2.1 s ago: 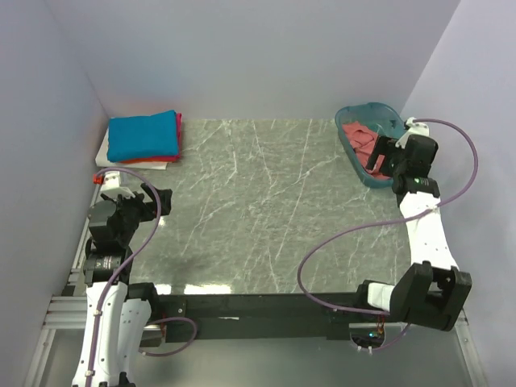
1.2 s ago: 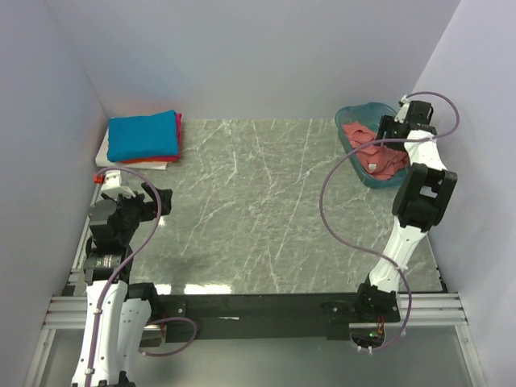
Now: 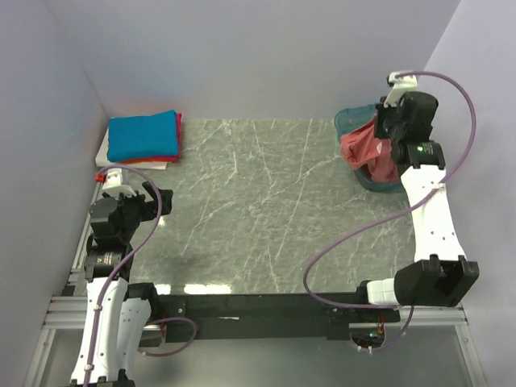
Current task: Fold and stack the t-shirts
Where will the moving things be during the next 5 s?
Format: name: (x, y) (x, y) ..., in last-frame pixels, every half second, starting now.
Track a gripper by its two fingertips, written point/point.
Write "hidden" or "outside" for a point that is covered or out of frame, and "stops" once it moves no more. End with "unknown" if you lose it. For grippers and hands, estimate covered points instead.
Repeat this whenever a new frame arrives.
salmon-red t-shirt: (373, 148) (362, 131) (355, 150) (328, 192) (283, 204) (273, 215) (273, 215) (273, 215) (273, 215) (272, 210) (269, 195)
robot's left gripper: (144, 195)/(171, 191) (144, 195)/(170, 190) (147, 194)/(173, 191) (148, 194)/(174, 191) (149, 193)/(175, 191) (157, 192)/(181, 192) (219, 192)/(239, 197) (254, 173)/(272, 173) (268, 175)/(281, 173) (271, 165)/(271, 165) (255, 122)/(255, 122)
robot's right gripper: (377, 118)/(377, 118) (382, 73)/(382, 73) (374, 92)/(374, 92) (354, 112)/(354, 112) (286, 136)/(286, 136) (309, 167)/(322, 159) (320, 186)/(330, 180) (322, 185)/(332, 180) (321, 186)/(331, 181) (313, 195)/(322, 189) (278, 207)/(285, 198)

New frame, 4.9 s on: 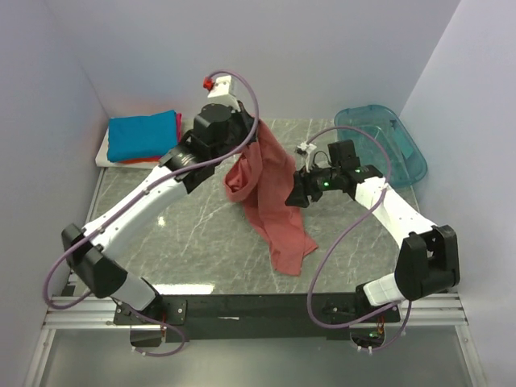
salmon-red t-shirt: (270, 196) (265, 194) (259, 184) (252, 184) (245, 193) (230, 167) (315, 192) (274, 211) (242, 220) stops
robot's left gripper: (258, 122)/(258, 122) (248, 121)/(249, 121) (239, 104)/(239, 104) (238, 106)/(238, 106) (181, 92)/(181, 92) (159, 54)/(159, 54) (262, 130)/(262, 130) (226, 193)/(226, 193) (184, 227)/(193, 205) (214, 192)/(239, 191) (244, 156)/(257, 161)
robot's right gripper: (285, 203)/(292, 195) (267, 221)/(272, 207) (225, 216)/(239, 197) (222, 185)/(222, 185) (259, 187)/(259, 187) (321, 132)/(321, 132) (377, 123)/(377, 123) (266, 103)/(266, 103) (215, 156)/(225, 140) (307, 181)/(316, 173) (319, 198)/(325, 193)

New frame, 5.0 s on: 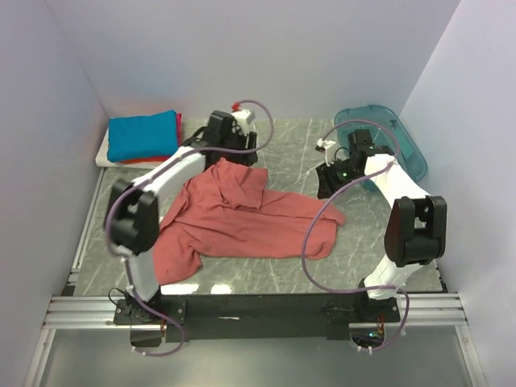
salmon-red t-shirt: (240, 220) (240, 220) (240, 220) (231, 201) stops
robot's left gripper: (243, 155)/(257, 160) (249, 159)/(256, 166) (244, 169)/(244, 169) (183, 112)/(183, 112) (200, 110)/(218, 103) (141, 131)/(166, 122) (148, 185)/(173, 178) (146, 188)/(172, 183) stops
robot's right gripper: (318, 197)/(325, 192) (319, 202)/(325, 198) (320, 201)/(326, 197) (322, 198)/(329, 193) (318, 187)/(325, 182) (309, 208)/(316, 204) (308, 207)/(313, 205) (310, 166)/(310, 166) (305, 184)/(315, 178) (296, 191)/(306, 188) (299, 188)/(299, 188)

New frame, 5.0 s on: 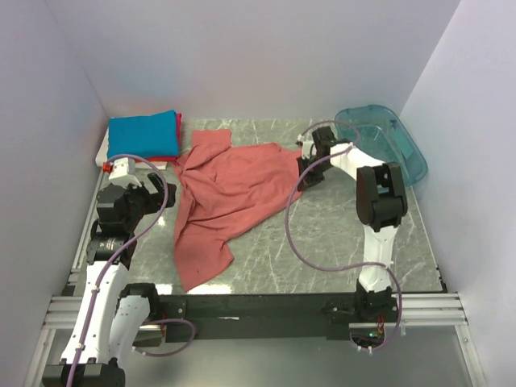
salmon-red t-shirt: (231, 198) (246, 205) (259, 216) (260, 218) (260, 218) (266, 159) (244, 130) (266, 211) stops
robot's left gripper: (148, 191)/(174, 186) (149, 191)/(175, 186) (171, 199)/(191, 195) (193, 222)/(213, 221) (199, 234)/(207, 233) (192, 148)/(192, 148) (136, 115)/(136, 115) (198, 221)/(198, 221) stops
robot's right gripper: (299, 190)/(299, 190) (319, 208)/(319, 208) (331, 231)/(331, 231) (335, 235)/(335, 235) (333, 231)/(333, 231) (330, 152)/(330, 152) (367, 125)/(367, 125) (339, 225)/(339, 225) (331, 211)/(343, 204) (348, 247)/(359, 240) (347, 242)/(353, 239)

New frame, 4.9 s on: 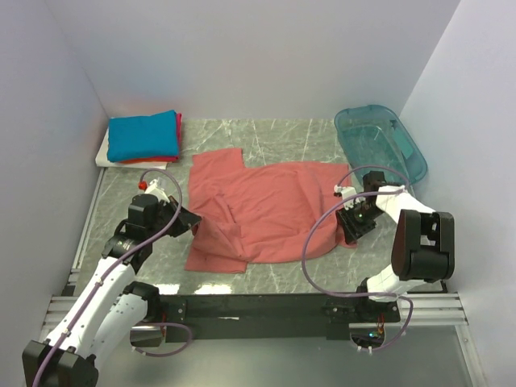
salmon-red t-shirt: (268, 211) (268, 211) (263, 175) (244, 122) (260, 216) (260, 221) stops
robot's left gripper: (200, 218)/(200, 218) (197, 216)/(197, 216) (171, 154)/(171, 154) (137, 83)/(137, 83) (191, 221)/(191, 221) (190, 256)/(201, 248) (180, 204)/(198, 195) (184, 161)/(199, 157) (183, 168)/(196, 166) (194, 170)/(194, 170) (248, 191)/(256, 195)
robot's right gripper: (347, 242)/(354, 238) (351, 239)/(351, 239) (356, 176)/(356, 176) (377, 130)/(377, 130) (351, 246)/(351, 246) (357, 252)/(362, 246) (337, 220)/(343, 215) (333, 197)/(340, 193) (328, 191)/(335, 188) (327, 191)/(334, 188) (326, 198)/(333, 195)

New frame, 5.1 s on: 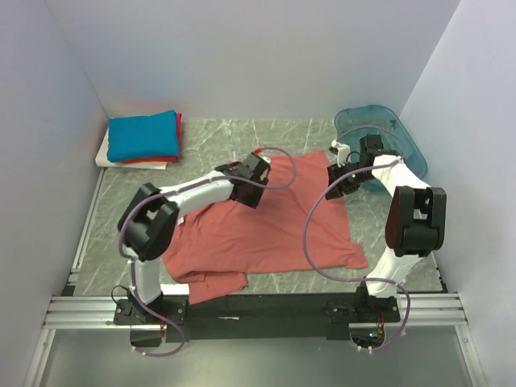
robot's left gripper: (239, 196)/(252, 202) (223, 165)/(236, 168) (220, 180)/(232, 182) (221, 186)/(228, 187) (226, 182)/(226, 182) (219, 179)/(227, 180) (224, 193)/(230, 194) (227, 188)/(227, 188) (225, 229)/(233, 231) (227, 196)/(238, 197) (225, 208)/(236, 208)

